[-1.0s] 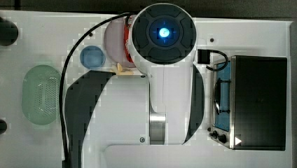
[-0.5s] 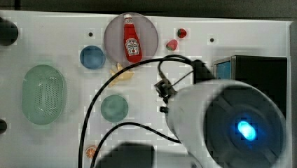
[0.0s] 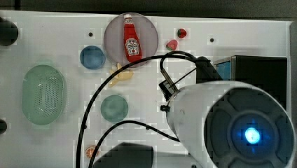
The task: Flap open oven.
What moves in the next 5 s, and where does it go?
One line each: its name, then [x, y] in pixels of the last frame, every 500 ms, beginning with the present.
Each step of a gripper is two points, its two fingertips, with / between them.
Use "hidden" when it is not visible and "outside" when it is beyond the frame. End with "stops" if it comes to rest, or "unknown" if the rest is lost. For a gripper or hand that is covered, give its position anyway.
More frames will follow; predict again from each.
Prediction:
blue oven door with black handle: [223, 96] [223, 96] [223, 96] [223, 96] [223, 96] [222, 96] [215, 96] [207, 95] [200, 95] [197, 95] [197, 95]
robot gripper: [205, 120]/[223, 103] [212, 103]/[226, 88] [223, 108]/[234, 95] [225, 106]/[235, 97] [221, 101]/[230, 97] [217, 97]/[225, 97] [208, 96]/[213, 96] [200, 95]/[201, 95] [192, 94]/[189, 94] [181, 93]/[179, 94] [166, 87]/[162, 89]

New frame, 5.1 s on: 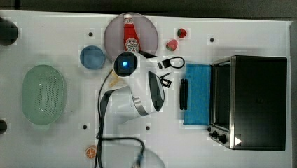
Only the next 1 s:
robot gripper: [163, 85]/[158, 88] [161, 81]/[178, 79] [178, 88]/[194, 75]

